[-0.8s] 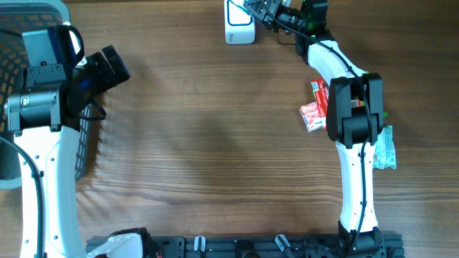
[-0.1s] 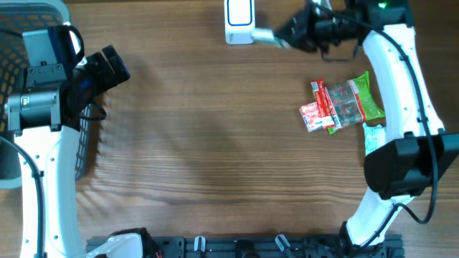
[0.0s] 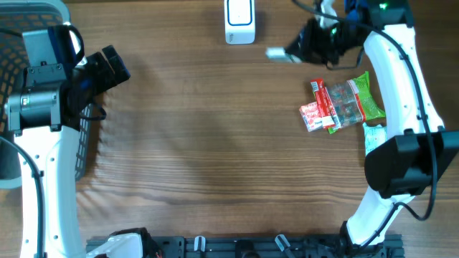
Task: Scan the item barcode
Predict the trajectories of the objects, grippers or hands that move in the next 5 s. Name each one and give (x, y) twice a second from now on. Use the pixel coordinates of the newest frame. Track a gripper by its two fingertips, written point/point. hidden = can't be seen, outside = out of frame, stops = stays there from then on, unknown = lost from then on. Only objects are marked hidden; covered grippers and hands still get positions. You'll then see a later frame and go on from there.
small green and white box: (282, 54) (305, 87) (307, 97) (308, 102) stops
robot's right gripper: (287, 57)/(293, 60) (303, 85)/(312, 87) (293, 87)/(322, 92) (293, 83)/(324, 88) (293, 83)/(324, 88) (291, 65)/(322, 69) (290, 53)/(321, 56) (301, 29)/(337, 30) (378, 32)/(443, 27) (409, 106)/outside (366, 127)/(419, 124)

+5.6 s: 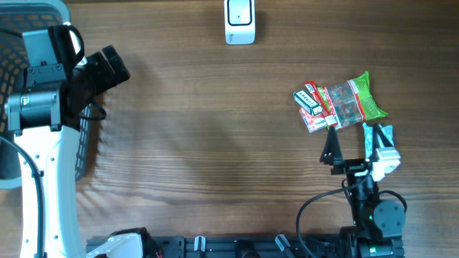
robot's left gripper: (80, 79)/(119, 61) (80, 79)/(119, 61) (80, 79)/(119, 61) (64, 80)/(107, 61) (19, 161)/(77, 145) (45, 219)/(100, 216) (57, 149)/(109, 151) (98, 125)/(137, 126) (116, 133)/(150, 129) (117, 138)/(154, 135) (116, 137)/(154, 135)
robot's right gripper: (328, 129)/(368, 125) (321, 135)/(359, 130) stops

